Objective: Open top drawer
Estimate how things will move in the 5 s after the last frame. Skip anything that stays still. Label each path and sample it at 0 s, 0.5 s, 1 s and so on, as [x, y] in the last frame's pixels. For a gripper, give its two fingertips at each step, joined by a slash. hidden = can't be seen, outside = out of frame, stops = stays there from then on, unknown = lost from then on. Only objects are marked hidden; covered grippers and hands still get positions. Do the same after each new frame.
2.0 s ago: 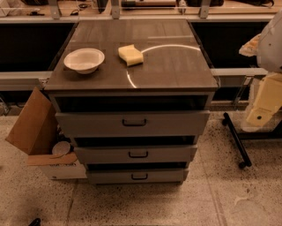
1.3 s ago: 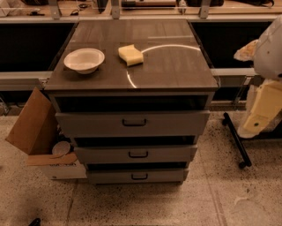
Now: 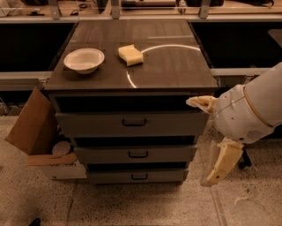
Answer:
grey drawer with black handle: [133, 118] [133, 118] [133, 118] [133, 118] [133, 118] [133, 118] [133, 118] [133, 118] [133, 120] [133, 124] [133, 128]
robot gripper: [187, 102]/[204, 184] [180, 107]/[193, 179] [177, 110]/[187, 175] [176, 112]/[184, 171] [173, 111]/[183, 167] [171, 109]/[182, 161] [170, 107]/[181, 156] [168, 104]/[179, 150] [168, 109]/[177, 144] [169, 118]/[173, 137] [169, 125]/[173, 139]

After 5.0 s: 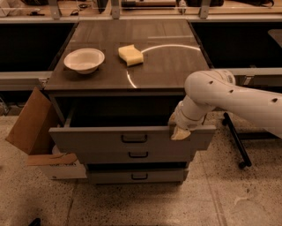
grey drawer with black handle: [133, 128] [133, 127] [133, 128] [133, 129] [133, 130] [133, 131] [133, 132] [133, 132] [133, 135] [132, 143] [132, 145]
robot gripper: [169, 125]/[173, 139] [169, 124]/[173, 138] [169, 124]/[174, 141] [169, 125]/[175, 146] [169, 113]/[181, 156] [168, 113]/[182, 159] [168, 117]/[185, 167] [169, 129]/[182, 176] [169, 137]/[175, 171] [171, 152]/[175, 171] [172, 150]/[177, 172]

